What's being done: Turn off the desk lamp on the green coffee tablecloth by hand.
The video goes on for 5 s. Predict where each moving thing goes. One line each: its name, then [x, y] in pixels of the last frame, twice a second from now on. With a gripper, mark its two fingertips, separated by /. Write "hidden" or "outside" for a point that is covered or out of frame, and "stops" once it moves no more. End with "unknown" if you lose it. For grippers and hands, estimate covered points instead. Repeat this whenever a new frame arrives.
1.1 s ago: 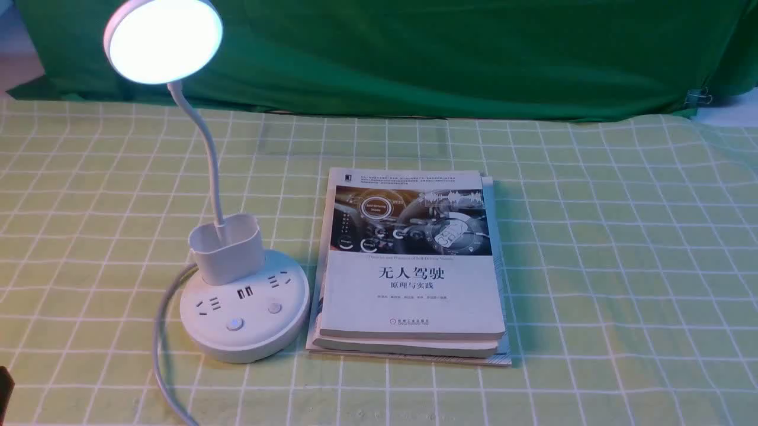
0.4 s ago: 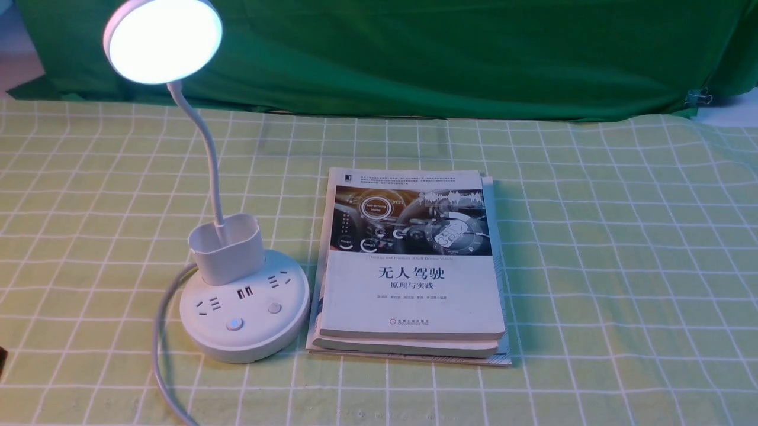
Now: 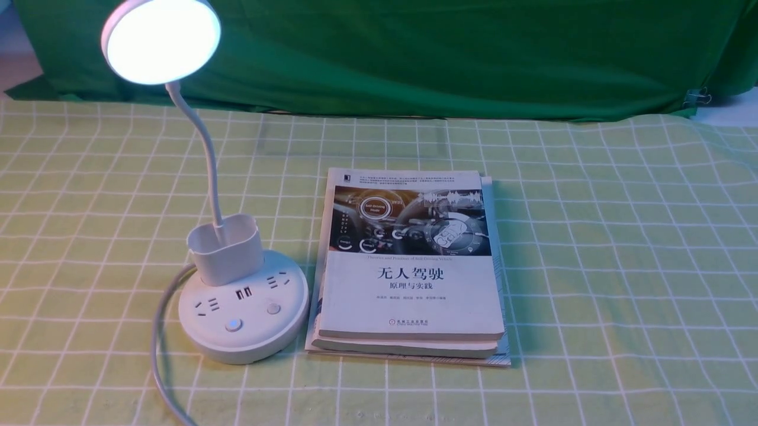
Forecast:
robot's left gripper: outside [129, 323]/[130, 323] [257, 390]/[258, 391] [288, 350]/[289, 351] [288, 287]/[289, 287] [284, 299]/[285, 300] [285, 283]/[285, 283] [284, 300]/[285, 300] [285, 288]/[286, 289] [252, 317]/[254, 318] [194, 300]/[196, 301]

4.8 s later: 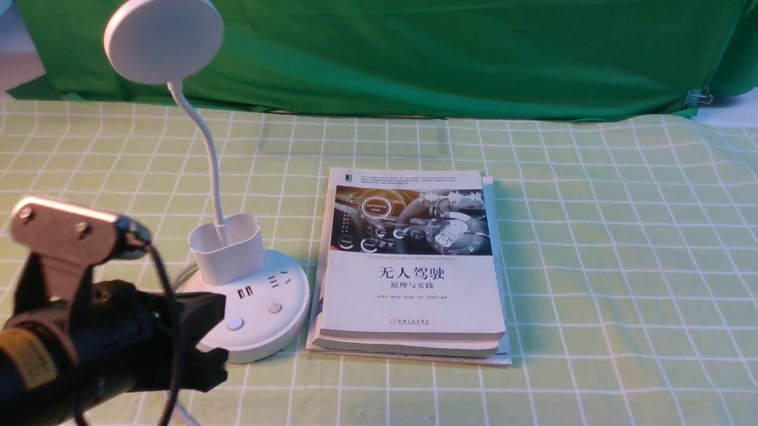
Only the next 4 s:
robot's left gripper: [220, 300]/[222, 301] [187, 294]/[189, 295] [140, 262]/[142, 263] outside [14, 363]/[16, 363] [20, 375]/[23, 375] stops

